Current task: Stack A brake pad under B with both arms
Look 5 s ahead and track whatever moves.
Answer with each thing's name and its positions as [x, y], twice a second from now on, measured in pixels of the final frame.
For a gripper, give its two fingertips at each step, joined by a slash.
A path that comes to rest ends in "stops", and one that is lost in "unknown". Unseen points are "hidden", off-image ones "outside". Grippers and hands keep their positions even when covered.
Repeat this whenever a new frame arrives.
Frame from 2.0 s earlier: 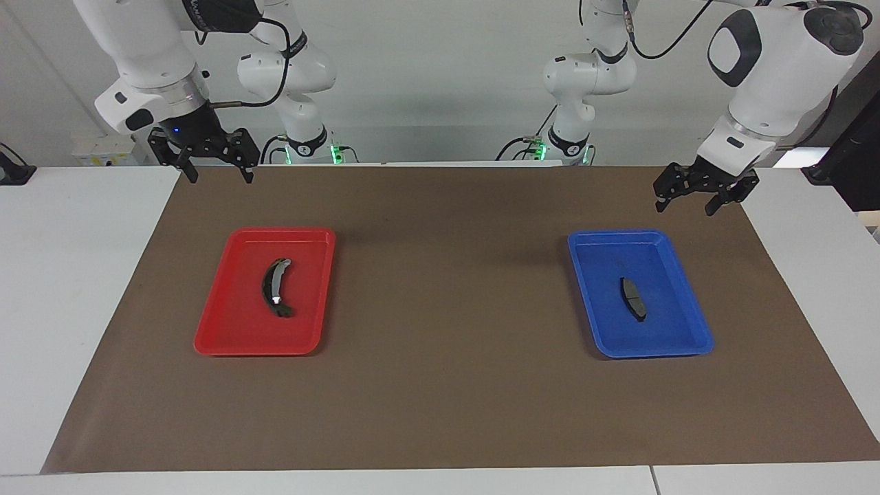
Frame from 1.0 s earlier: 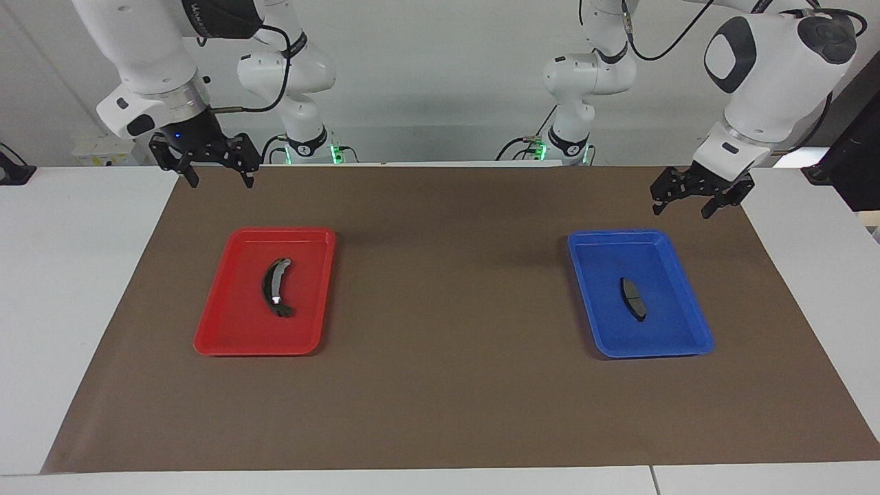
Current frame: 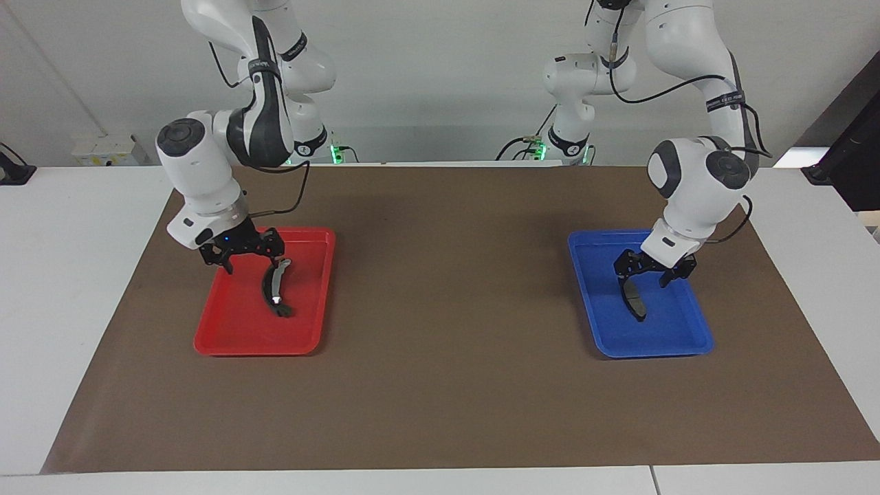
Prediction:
curved brake shoe with gray rib: [276, 287] [276, 287] [276, 287] [278, 286] [268, 289] [264, 285] [261, 282] [263, 282] [264, 282] [267, 282] [348, 274]
small dark flat brake pad: [633, 298] [633, 298] [633, 298] [633, 298] [633, 298] [633, 297] [567, 292] [485, 282] [463, 288] stops
robot's left gripper: [626, 281]/[665, 283] [617, 297]/[653, 298] [619, 298]/[651, 299] [618, 300]/[647, 301] [628, 301]/[644, 302] [628, 298]/[645, 299] [558, 292]/[575, 293] [478, 283]/[494, 284] [452, 292]/[467, 291] [453, 288]/[488, 284] [569, 272]/[610, 272]
robot's right gripper: [231, 271]/[273, 266] [250, 291]/[288, 285] [255, 292]/[288, 286] [264, 291]/[282, 288] [257, 291]/[275, 289] [253, 285]/[272, 284] [250, 283]/[269, 281] [251, 283]/[270, 281] [251, 283]/[270, 281] [255, 283]/[274, 281] [334, 275]/[352, 273]

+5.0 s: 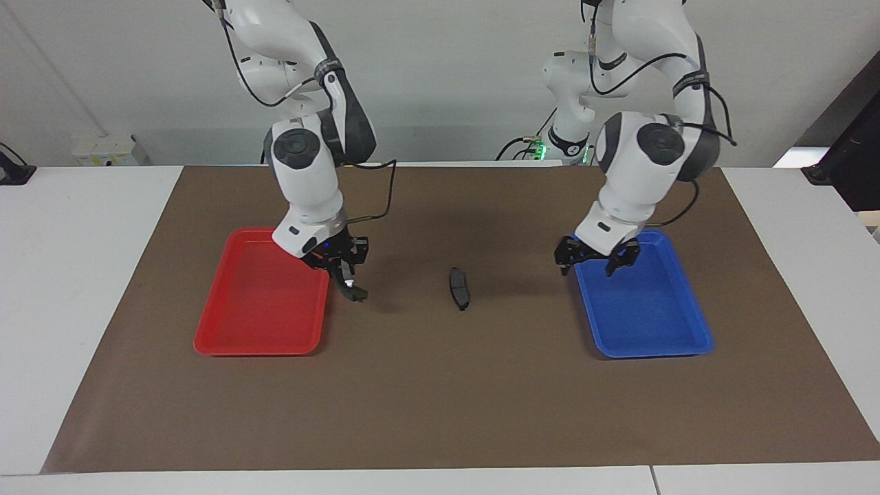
curved brake shoe with gray rib: [346, 274] [428, 277] [452, 284] stops
robot's left gripper: [566, 272]/[607, 272] [650, 237]/[695, 241] [658, 206]/[703, 210] [663, 205]/[707, 208] [665, 203]/[710, 206] stops
robot's right gripper: [332, 275]/[351, 273] [413, 276]/[431, 275] [437, 287]/[454, 286] [441, 289]/[458, 288] [441, 289]/[457, 288] [442, 290]/[458, 289] [434, 287]/[467, 285] [372, 280]/[414, 284] [240, 247]/[287, 255] [193, 176]/[243, 185] [183, 170]/[233, 178]

